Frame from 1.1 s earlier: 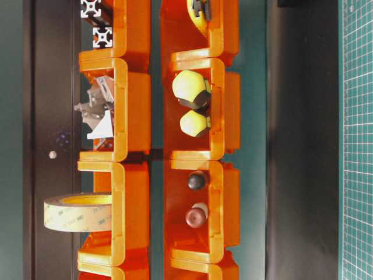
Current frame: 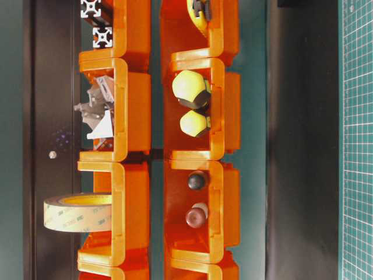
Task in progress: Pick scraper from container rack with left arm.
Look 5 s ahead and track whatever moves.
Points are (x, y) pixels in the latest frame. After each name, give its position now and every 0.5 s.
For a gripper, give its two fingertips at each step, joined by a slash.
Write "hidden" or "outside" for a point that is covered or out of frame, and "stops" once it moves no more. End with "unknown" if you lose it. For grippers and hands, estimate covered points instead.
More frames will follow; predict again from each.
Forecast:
wooden-handled metal scraper: hidden hidden hidden hidden hidden hidden hidden (134, 275) (131, 217) (250, 124) (267, 130)
black two-finger gripper: outside outside outside outside outside outside outside outside (0, 257)/(40, 269) (180, 138)/(214, 146) (204, 140)/(237, 148)

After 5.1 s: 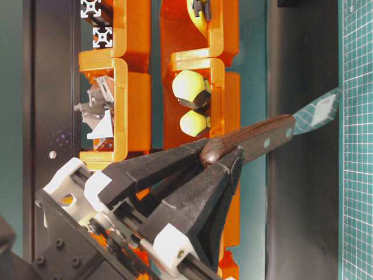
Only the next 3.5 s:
wooden-handled metal scraper: (270, 132) (299, 147) (330, 140) (368, 123) (368, 111) stops
black two-finger gripper: (207, 141)/(240, 150) (229, 146)/(273, 162) (230, 184)/(297, 209) (250, 251)/(315, 279) outside outside outside outside

